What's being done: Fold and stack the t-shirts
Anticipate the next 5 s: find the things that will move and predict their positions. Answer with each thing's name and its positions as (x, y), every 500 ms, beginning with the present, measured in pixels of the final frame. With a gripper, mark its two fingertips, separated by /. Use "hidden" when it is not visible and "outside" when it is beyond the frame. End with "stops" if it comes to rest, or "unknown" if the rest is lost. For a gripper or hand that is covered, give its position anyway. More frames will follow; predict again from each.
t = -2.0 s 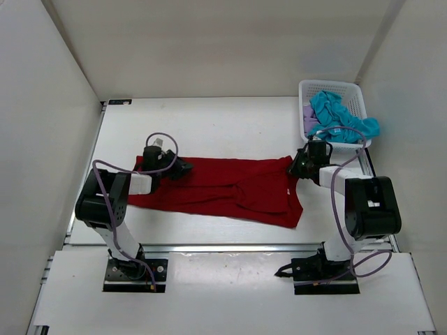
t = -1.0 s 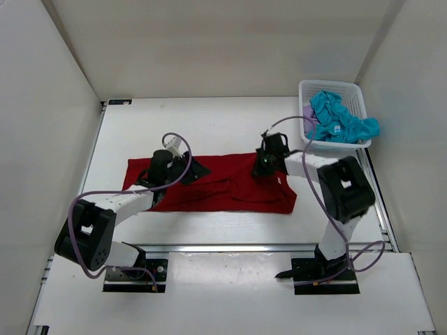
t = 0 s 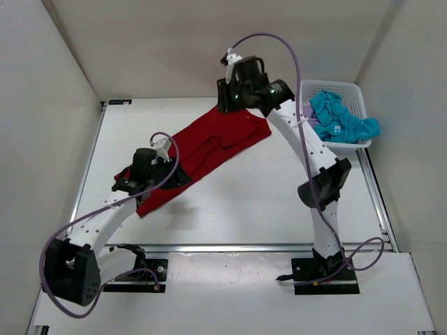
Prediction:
red t-shirt: (194, 154) (194, 154) (197, 157) (211, 162) (234, 164) (236, 164) (235, 172) (237, 161) (238, 152) (238, 147) (238, 147)
robot's left gripper: (183, 180)/(191, 179) (177, 173)/(185, 173) (177, 171)/(185, 170) (191, 186)/(200, 185) (187, 221)/(199, 222) (202, 224)/(211, 225) (198, 231)/(198, 231) (200, 207)/(200, 207) (209, 151)/(209, 151) (207, 150)/(212, 148) (214, 183)/(218, 182)
robot's right gripper: (220, 109)/(226, 107) (212, 192)/(219, 191) (191, 179)/(192, 179) (253, 176)/(257, 177) (261, 218)/(269, 220) (262, 228)/(265, 228) (258, 241)/(259, 241) (268, 208)/(269, 209) (268, 157)/(269, 157) (265, 147)/(269, 149) (254, 174)/(255, 174)

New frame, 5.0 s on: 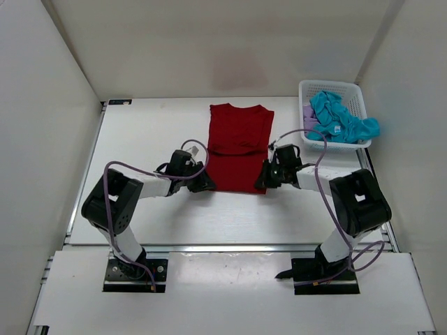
red t-shirt: (238, 147) (231, 158) (230, 158) (230, 151) (230, 151) (231, 154) (232, 163) (230, 167) (230, 152) stops
robot's left gripper: (212, 188)/(215, 186) (206, 202)/(210, 201) (207, 206)/(211, 205) (197, 200)/(202, 198) (197, 196)/(204, 194) (201, 192)/(203, 191) (199, 208)/(199, 208) (198, 179)/(198, 179) (195, 134)/(196, 134) (199, 130)/(204, 128) (203, 181)/(206, 179)
robot's right gripper: (255, 184)/(256, 184) (255, 190)/(256, 190) (227, 167)/(229, 167) (233, 142)/(235, 142) (261, 184)/(267, 185) (259, 189)/(262, 190) (258, 208)/(259, 209) (262, 187)/(263, 187) (255, 127)/(257, 127) (252, 141)/(254, 142) (249, 176)/(250, 176)

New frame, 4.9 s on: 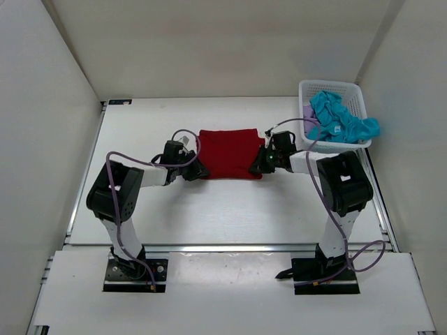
red t-shirt: (230, 154) (231, 160) (232, 165) (233, 168) (233, 168) (179, 150) (130, 133) (118, 124) stops
robot's left gripper: (206, 175)/(209, 173) (203, 182)/(207, 180) (209, 156)/(213, 154) (190, 153)/(201, 147) (199, 171)/(208, 168) (208, 143)/(208, 143) (116, 150)/(116, 150) (116, 136)/(116, 135) (126, 149)/(130, 141) (200, 149)/(200, 149) (232, 190)/(232, 190)
robot's right gripper: (249, 171)/(250, 171) (254, 178)/(256, 179) (252, 155)/(253, 155) (242, 147)/(252, 149) (243, 176)/(255, 177) (247, 178)/(259, 178) (244, 185)/(254, 185) (237, 186)/(248, 185) (244, 183)/(245, 183) (259, 154)/(260, 155) (324, 109)/(335, 115)

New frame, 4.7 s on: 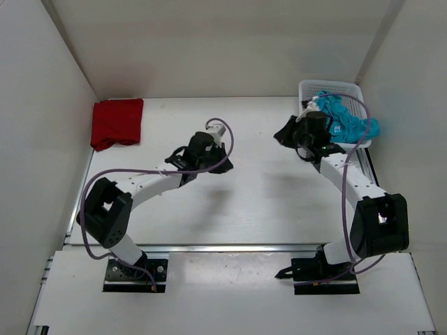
teal t-shirt: (339, 121) (339, 121) (336, 121) (307, 113) (256, 124) (237, 185) (237, 185) (237, 185) (237, 185) (237, 184) (209, 162)
robot's left gripper: (231, 165)/(231, 165) (232, 197)/(238, 199) (232, 201)/(235, 201) (221, 188)/(225, 187) (184, 171)/(188, 167) (187, 199)/(199, 196) (195, 200)/(198, 200) (198, 197)/(198, 197) (200, 196)/(200, 196) (199, 192)/(199, 192) (167, 122)/(167, 122)
robot's right gripper: (276, 135)/(277, 136) (320, 115)/(333, 121) (317, 129)/(319, 130) (305, 51)/(307, 51) (280, 61)/(281, 61) (273, 135)/(282, 142) (267, 198)/(279, 202) (267, 192)/(275, 194) (260, 193)/(265, 194) (266, 188)/(268, 188) (288, 155)/(289, 156)

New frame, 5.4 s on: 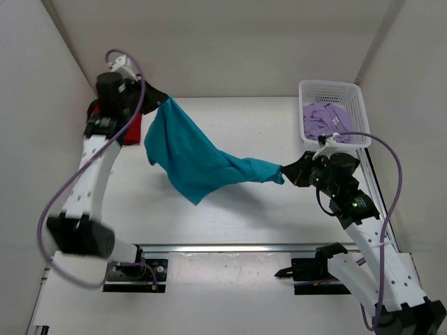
teal t-shirt: (198, 158) (218, 154) (218, 154) (218, 154) (219, 151) (226, 133) (207, 156) (219, 124) (220, 108) (216, 152) (210, 150)
robot's left gripper: (167, 96)/(167, 96) (188, 140)/(197, 137) (171, 201)/(178, 196) (176, 190)/(180, 186) (175, 181)/(175, 181) (137, 83)/(137, 83) (148, 122)/(148, 122) (150, 60)/(150, 60) (108, 51)/(108, 51) (128, 70)/(128, 70) (152, 81)/(152, 81)
robot's right gripper: (281, 168)/(282, 168) (274, 175)/(275, 176) (273, 181)/(274, 181) (271, 182)/(272, 182) (271, 182)/(272, 183) (294, 69)/(296, 69) (280, 178)/(282, 178) (287, 52)/(289, 52) (311, 44)/(313, 43) (289, 46)/(291, 45) (285, 59)/(286, 59)

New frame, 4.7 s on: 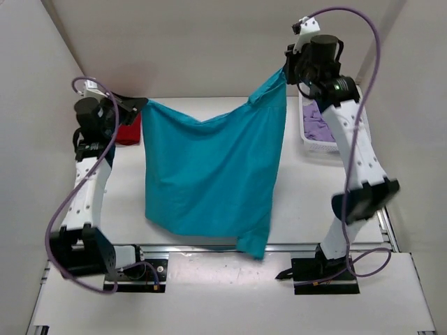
teal t-shirt: (215, 170) (207, 138) (199, 106) (215, 157) (219, 171) (219, 165) (219, 161) (219, 161) (220, 164) (222, 168) (222, 169)
robot's left gripper: (146, 98)/(146, 98) (140, 53)/(140, 53) (132, 120)/(132, 120) (150, 186)/(150, 186) (147, 187)/(147, 187) (140, 171)/(140, 171) (141, 176)/(142, 169) (166, 178)/(168, 175) (164, 186)/(166, 183) (162, 194)/(164, 189) (162, 191)/(162, 190)
robot's right gripper: (282, 68)/(284, 67) (299, 35)/(301, 35) (265, 128)/(266, 127) (276, 208)/(277, 208) (280, 203)/(281, 203) (280, 158)/(281, 158) (269, 146)/(276, 149) (286, 193)/(294, 196) (290, 187)/(291, 188) (295, 197)/(302, 202) (268, 184)/(269, 184)

